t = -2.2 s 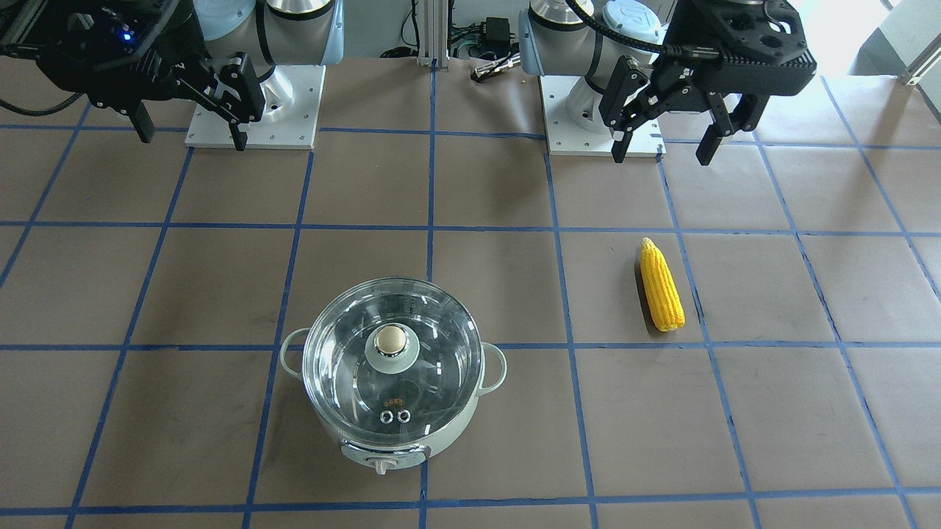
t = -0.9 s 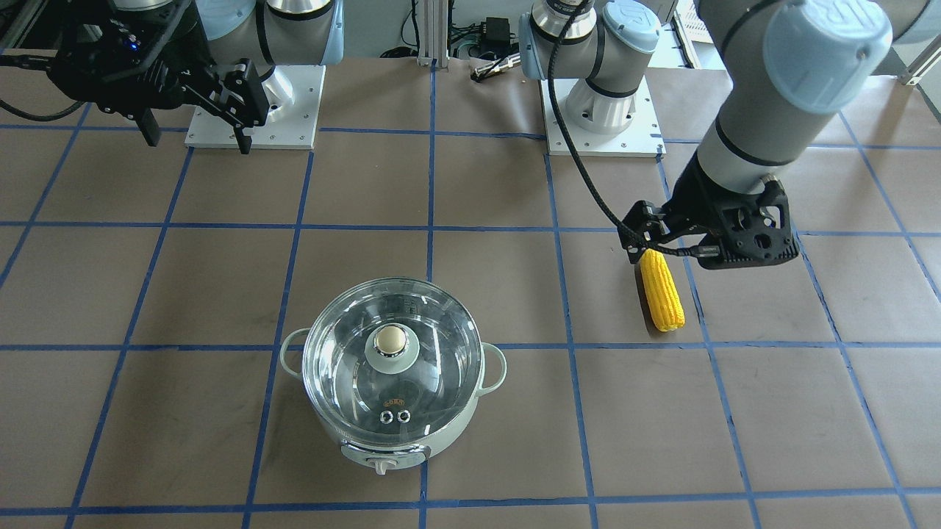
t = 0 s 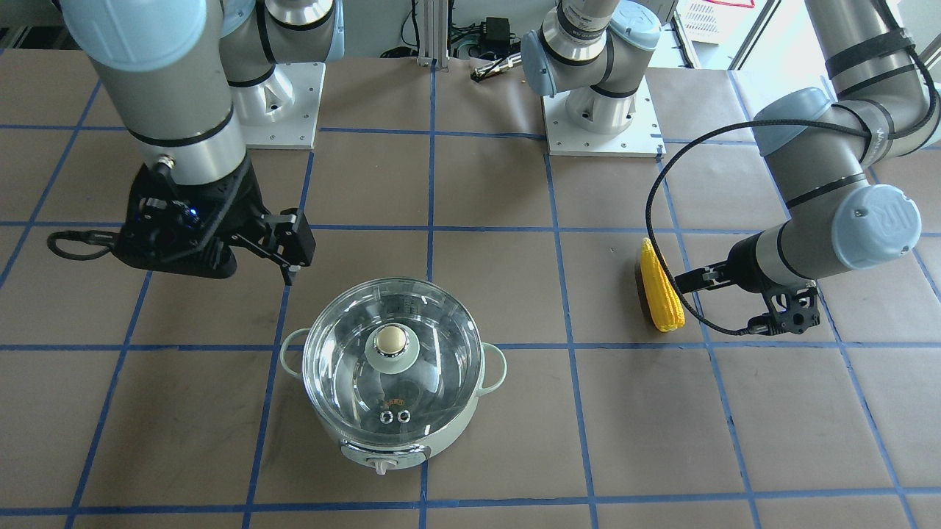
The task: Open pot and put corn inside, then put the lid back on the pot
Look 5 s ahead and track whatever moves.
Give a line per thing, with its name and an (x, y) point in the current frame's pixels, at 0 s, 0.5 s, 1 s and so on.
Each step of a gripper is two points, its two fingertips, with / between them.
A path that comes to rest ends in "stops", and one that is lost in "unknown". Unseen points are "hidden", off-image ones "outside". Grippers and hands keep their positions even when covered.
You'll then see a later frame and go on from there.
glass pot lid with knob: (391, 359) (391, 359) (391, 359) (390, 359) (368, 339) (303, 280) (242, 226) (216, 216) (190, 206) (175, 200) (175, 200)
yellow corn cob: (662, 287) (662, 287) (662, 286) (663, 285) (659, 284) (648, 284) (627, 289) (540, 323) (453, 356) (402, 378) (396, 384)
robot's left gripper: (730, 275)/(681, 286) (701, 287)/(655, 295) (678, 285)/(636, 290) (664, 288)/(643, 291) (669, 285)/(653, 288) (688, 280)/(670, 283) (630, 287)/(608, 289) (517, 301)/(493, 301) (431, 340)/(407, 340) (420, 363)/(397, 365) (411, 364)/(388, 367)
robot's right gripper: (288, 279)/(208, 268) (393, 332)/(323, 319) (417, 347)/(353, 334) (416, 352)/(363, 342) (406, 349)/(372, 344) (383, 297)/(344, 293) (246, 203)/(204, 200) (196, 181)/(152, 180) stops

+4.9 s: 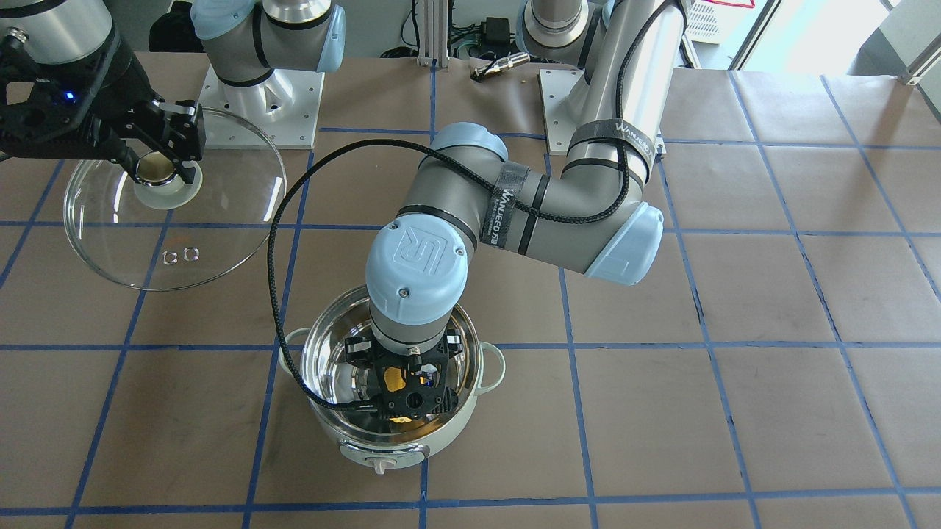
glass pot lid with knob: (175, 200) (176, 200) (177, 200) (179, 207) (184, 229) (241, 267) (335, 315) (360, 330) (375, 340) (388, 348) (389, 350)
robot's left gripper: (414, 366)/(391, 368) (399, 358)/(376, 361) (403, 357)/(370, 361) (410, 354)/(363, 360) (417, 343)/(354, 348) (482, 296)/(405, 304) (671, 192)/(590, 202) (687, 179)/(609, 185) (682, 186)/(604, 186) (665, 158)/(589, 153) (675, 159)/(599, 155)
robot's right gripper: (191, 180)/(147, 178) (191, 179)/(147, 178) (192, 179)/(149, 178) (192, 179)/(149, 178) (193, 190)/(149, 189) (254, 251)/(211, 251) (358, 303)/(321, 297) (389, 331)/(353, 323) (399, 342)/(366, 332) (406, 339)/(373, 330) (407, 342)/(374, 333)

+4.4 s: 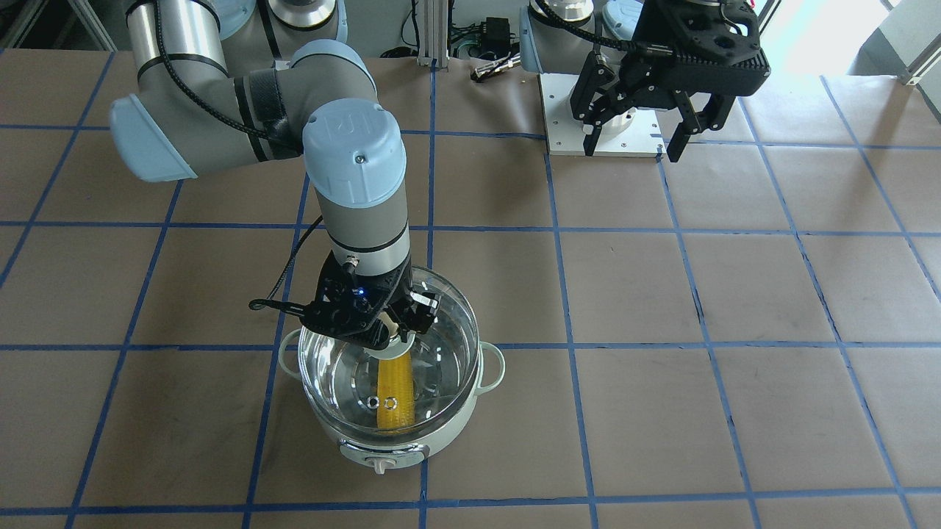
robot's left gripper: (667, 161)/(590, 156) (674, 158)/(598, 154) (677, 162)/(600, 158) (676, 164)/(600, 159) (675, 166)/(599, 162) (675, 167)/(599, 163) (674, 168)/(598, 163) (675, 168)/(599, 163) (673, 182)/(597, 178) stops
robot's right gripper: (405, 340)/(372, 330) (407, 342)/(374, 333) (407, 344)/(374, 335) (407, 345)/(374, 336) (409, 350)/(376, 341) (408, 352)/(374, 344) (406, 352)/(373, 345) (404, 353)/(371, 346) (398, 355)/(364, 348) (408, 341)/(347, 328) (376, 223)/(301, 210)

